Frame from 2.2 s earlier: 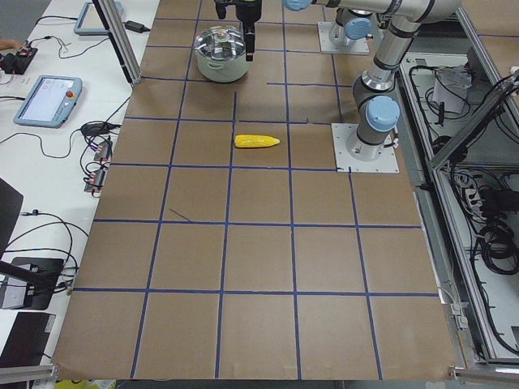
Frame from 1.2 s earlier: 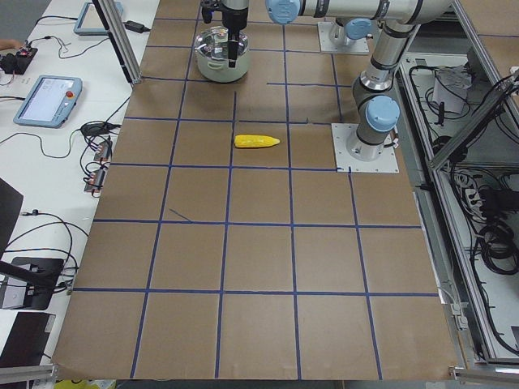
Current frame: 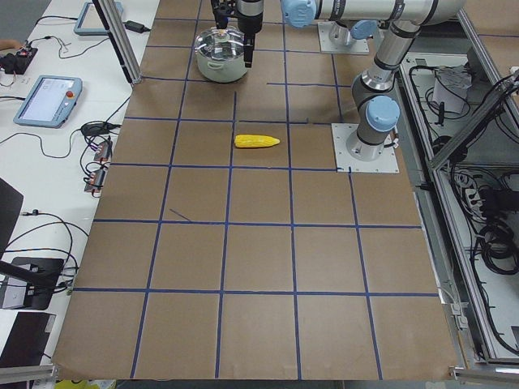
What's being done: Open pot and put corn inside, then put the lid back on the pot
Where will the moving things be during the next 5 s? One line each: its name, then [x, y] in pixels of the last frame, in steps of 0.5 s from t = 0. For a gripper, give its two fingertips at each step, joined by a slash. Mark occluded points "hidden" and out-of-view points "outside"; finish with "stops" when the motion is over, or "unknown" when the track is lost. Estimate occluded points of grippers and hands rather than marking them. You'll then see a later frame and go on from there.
yellow corn cob: [256, 141] [256, 141] [256, 141] [256, 141] [256, 141] [256, 141] [256, 143] [255, 136] [253, 128] [252, 121] [243, 95]
glass pot lid: [221, 42] [221, 42] [221, 42] [222, 37] [223, 26] [225, 15] [233, 1] [236, 0] [238, 0] [240, 0] hidden
left gripper: outside outside [220, 27]/[220, 22] [220, 24]/[220, 19] [221, 18]/[221, 14] [221, 14]/[221, 10] outside outside outside outside outside
right gripper: [248, 67]/[249, 61] [242, 90]/[243, 83] [236, 112]/[237, 105] [236, 127]/[236, 120] [242, 134]/[242, 127] [245, 141]/[245, 134] [241, 146]/[243, 138] [241, 139]/[244, 132] [242, 131]/[244, 124] [242, 123]/[244, 116] [234, 97]/[235, 91]

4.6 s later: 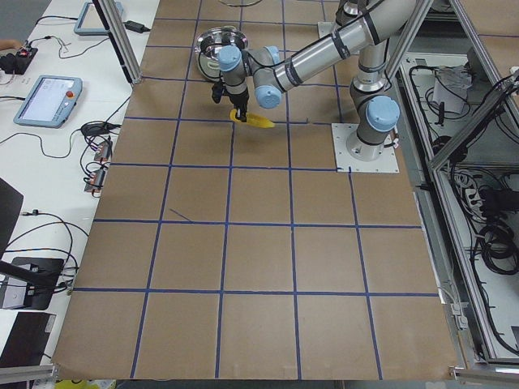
yellow corn cob: [251, 120] [242, 92] [232, 64] [223, 42] [219, 44] [220, 49] [221, 54] stops
glass pot lid: [240, 0] hidden hidden hidden hidden hidden hidden hidden hidden [221, 38] [221, 39]
right gripper: [242, 122]/[244, 115] [232, 93]/[234, 87] [222, 65]/[224, 59] [213, 44]/[214, 38] [208, 45]/[210, 40] [208, 51]/[210, 45] [211, 59]/[212, 51] [223, 71]/[225, 64] [232, 63]/[233, 56] [239, 56]/[241, 49] [240, 61]/[241, 54]

